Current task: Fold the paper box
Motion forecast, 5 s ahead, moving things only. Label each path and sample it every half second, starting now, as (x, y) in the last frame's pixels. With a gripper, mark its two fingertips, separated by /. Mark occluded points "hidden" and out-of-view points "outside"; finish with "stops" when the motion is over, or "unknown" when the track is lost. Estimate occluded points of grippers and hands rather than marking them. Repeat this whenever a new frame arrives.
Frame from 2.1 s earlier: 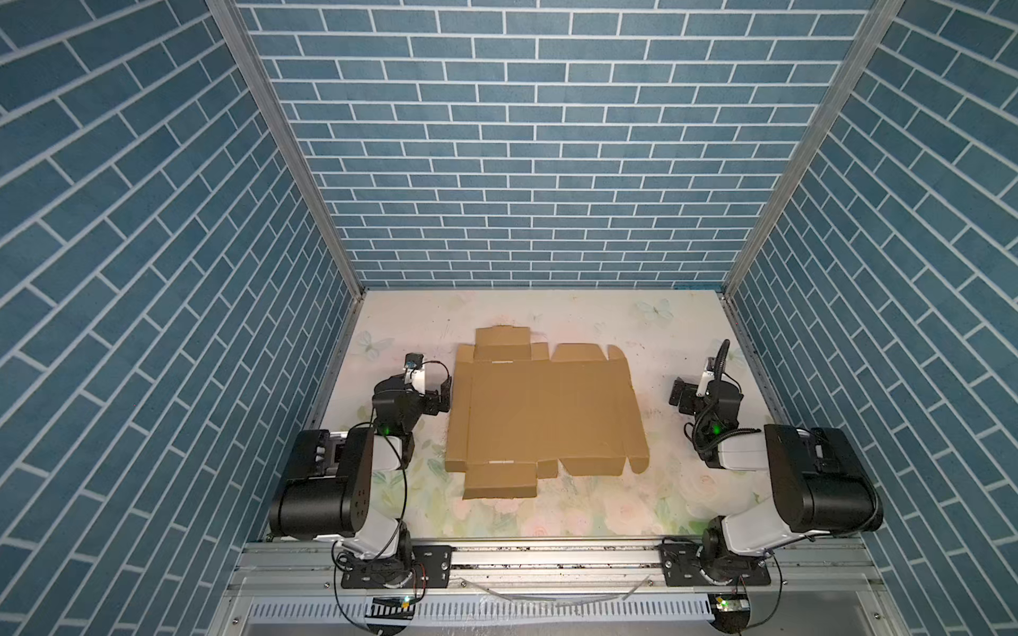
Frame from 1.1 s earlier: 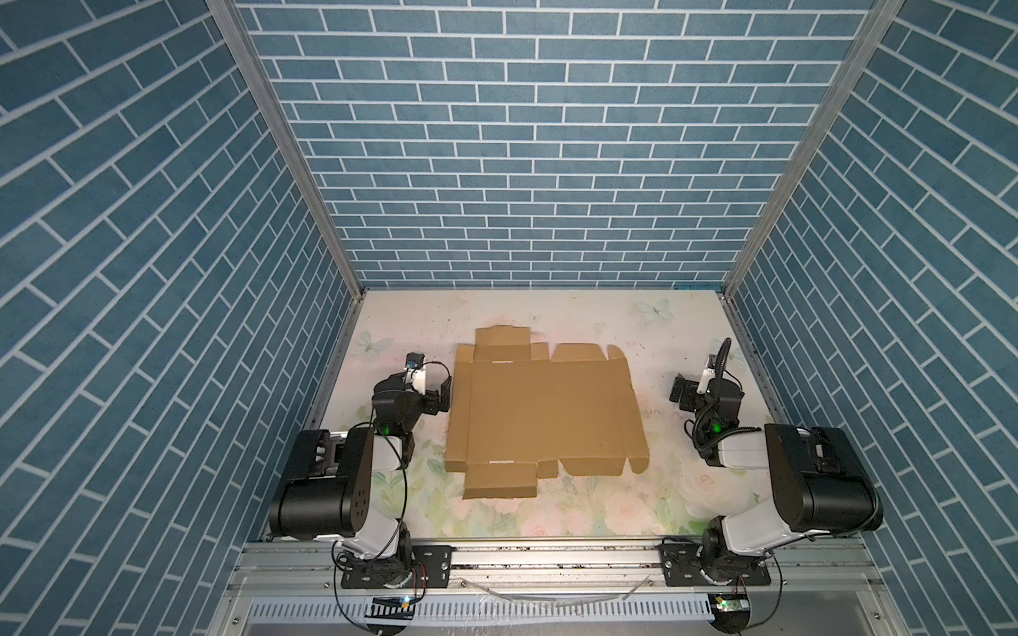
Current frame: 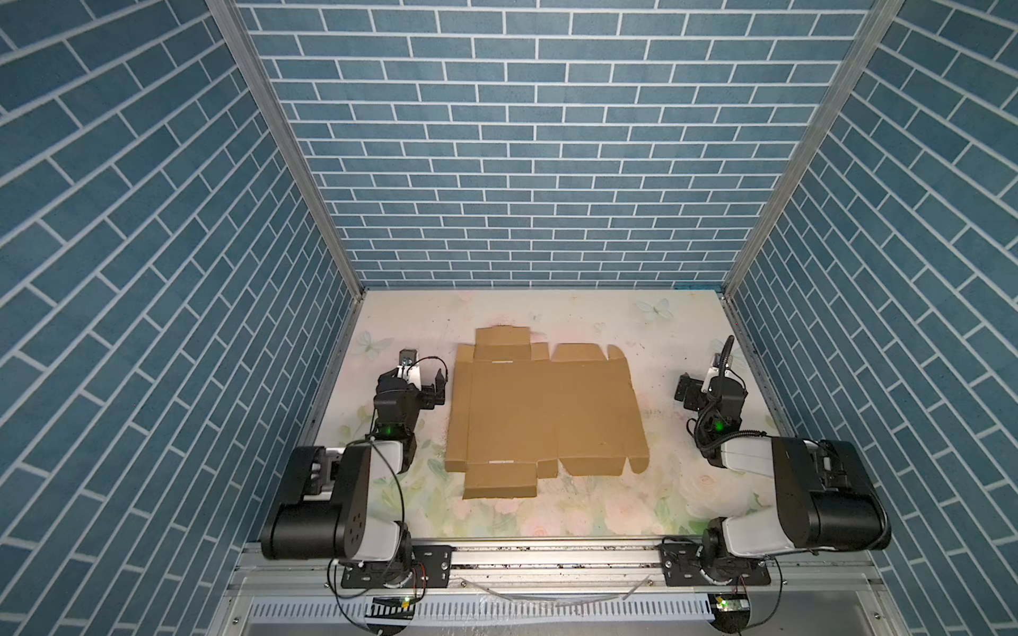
brown cardboard box blank: (542, 410) (542, 410) (542, 410) (542, 410) (542, 410) (542, 410) (545, 409) (553, 406) (568, 401) stops
robot's left gripper: (400, 369)/(439, 371) (372, 357)/(413, 339) (396, 380)/(433, 364) (431, 395)/(468, 385) (468, 416)/(501, 412) (484, 439)/(514, 436) (436, 427)/(473, 414) (462, 450)/(491, 439) (488, 448)/(510, 441) (476, 437)/(504, 426) (477, 460)/(509, 444)
robot's right gripper: (686, 375)/(726, 384) (690, 341)/(730, 358) (660, 367)/(685, 382) (628, 390)/(653, 402) (616, 410)/(636, 419) (630, 415)/(650, 428) (625, 420)/(648, 434) (628, 426)/(653, 439) (635, 427)/(662, 442) (649, 366)/(676, 383) (641, 361)/(663, 377)

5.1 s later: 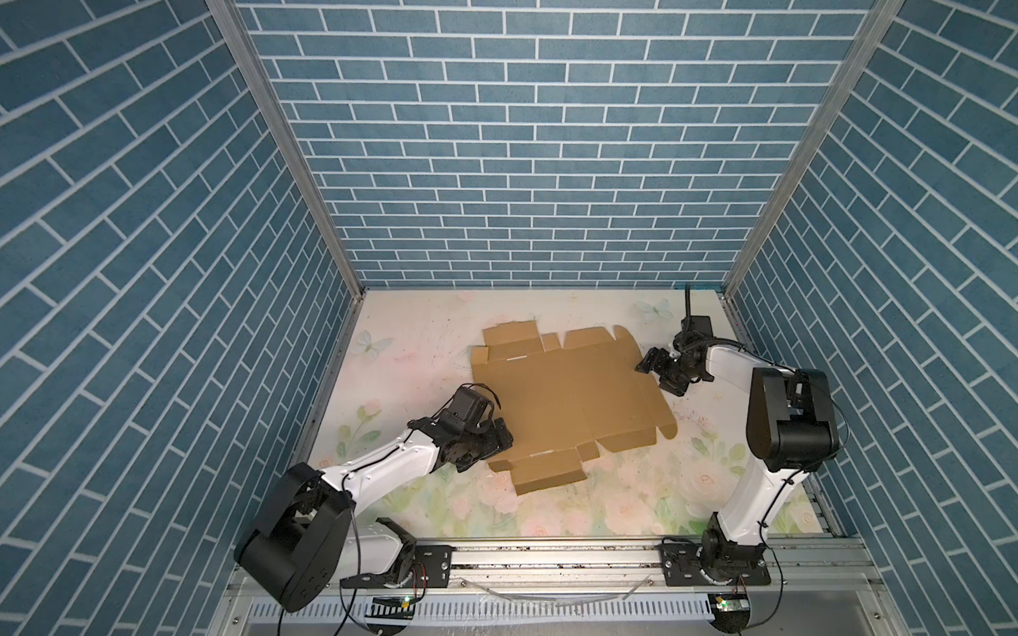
brown cardboard box blank: (566, 402) (542, 405) (548, 404) (552, 407) (545, 408) (533, 409) (521, 410) stops
robot's left gripper: (479, 455)/(511, 439) (468, 392)/(498, 377) (468, 338)/(502, 329) (533, 411)/(567, 410) (513, 420)/(545, 414) (516, 379)/(546, 374) (531, 394)/(563, 392) (511, 394)/(533, 388) (517, 399)/(535, 392) stops
robot's right gripper: (636, 369)/(658, 385) (600, 444)/(625, 454) (607, 410)/(630, 423) (617, 373)/(643, 381) (614, 393)/(628, 399) (573, 457)/(589, 459) (626, 375)/(645, 387) (606, 340)/(625, 349) (598, 354)/(604, 356) (611, 366)/(612, 366) (620, 408)/(628, 410)

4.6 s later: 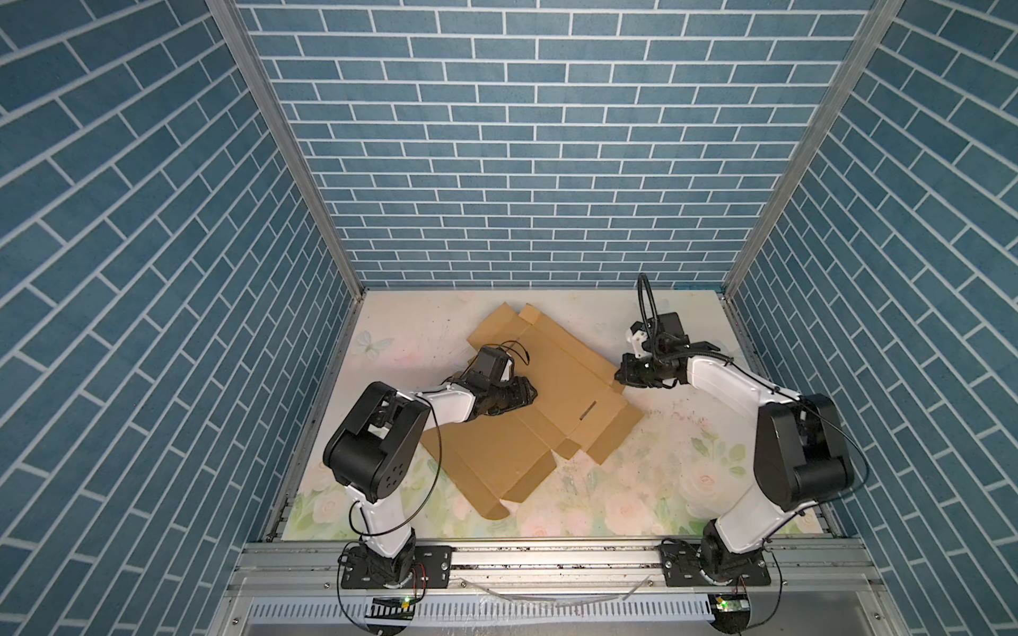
brown cardboard box blank: (523, 405) (524, 412) (525, 415) (525, 415) (531, 414) (566, 415) (578, 420) stops
robot's left gripper: (516, 399)/(535, 393) (517, 404)/(536, 399) (515, 406)/(533, 400) (514, 408)/(532, 402) (523, 414)/(540, 408) (510, 392)/(529, 388) (467, 376)/(492, 373) (487, 384)/(510, 384) (503, 398)/(524, 397) (516, 386)/(527, 386) (523, 388)/(532, 389)
robot's right gripper: (615, 377)/(616, 377) (625, 405)/(639, 409) (597, 353)/(614, 358) (578, 368)/(589, 369) (583, 363)/(584, 363) (598, 342)/(599, 341) (596, 334)/(596, 333) (590, 338)/(590, 337) (589, 337)/(589, 336) (586, 336)/(587, 335) (578, 344)/(578, 343)

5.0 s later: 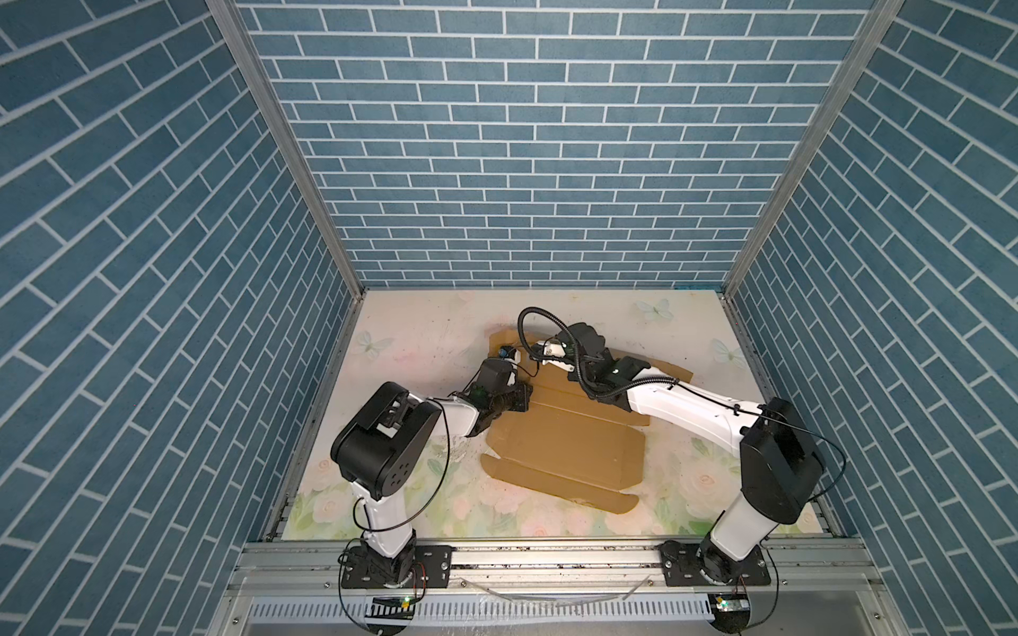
robot's left gripper: (523, 388)/(532, 389) (511, 375)/(524, 377) (496, 341)/(515, 344) (515, 345)/(525, 345) (509, 351)/(520, 350) (462, 347)/(484, 347) (475, 348)/(492, 349) (490, 345)/(491, 345) (506, 362)/(506, 362) (520, 375)/(520, 375) (521, 375)/(521, 375)
robot's right gripper: (578, 344)/(578, 343) (579, 345)/(579, 344) (582, 351)/(582, 350) (579, 346)/(579, 346) (574, 343)/(574, 342) (574, 337)/(574, 336) (574, 337)/(574, 336) (573, 338)/(573, 337) (578, 342)/(578, 342) (581, 354)/(581, 354) (577, 377)/(580, 367)

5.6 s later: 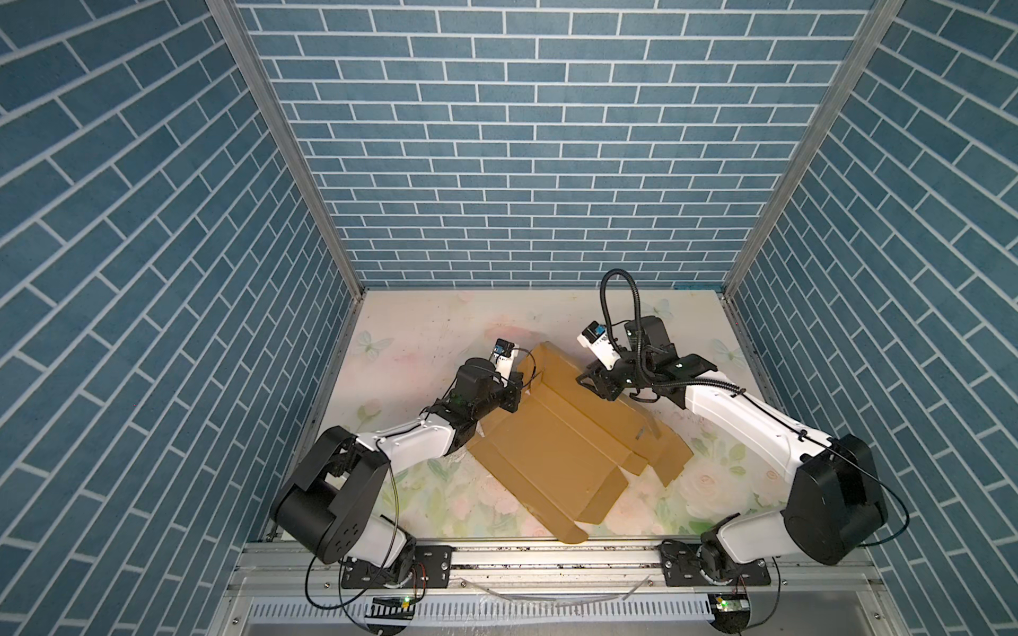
brown cardboard box blank: (569, 437) (563, 441) (562, 442) (562, 443) (563, 444) (563, 444) (563, 444) (563, 444) (563, 444) (551, 440) (537, 436)
robot's left gripper: (522, 375)/(522, 375) (522, 375)/(523, 375) (522, 374)/(523, 375) (522, 374)/(523, 375) (522, 373)/(523, 374) (497, 345)/(510, 351) (492, 352)/(507, 360) (512, 355)/(525, 368) (521, 364)/(535, 381) (527, 354)/(541, 369) (534, 354)/(548, 369)
robot's right gripper: (577, 381)/(587, 370) (568, 366)/(582, 362) (572, 351)/(587, 354) (563, 361)/(580, 363) stops

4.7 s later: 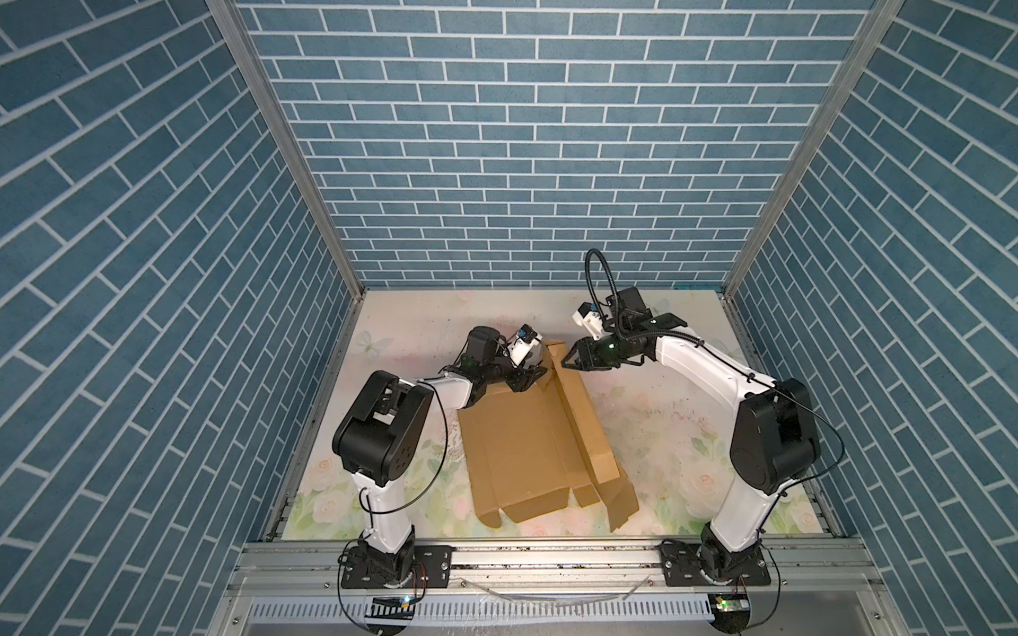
brown cardboard box blank: (541, 437) (533, 434) (527, 431) (530, 431) (534, 431) (540, 431) (547, 431) (557, 423) (560, 423) (564, 425) (569, 426)
robot's left gripper: (532, 355)/(546, 370) (534, 352)/(548, 368) (540, 351)/(554, 367) (543, 343)/(558, 360) (548, 339)/(562, 359) (558, 343)/(566, 359) (560, 351)/(563, 357) (542, 343)/(543, 344) (534, 345)/(536, 346) (531, 351)/(532, 352) (531, 354)/(532, 355)

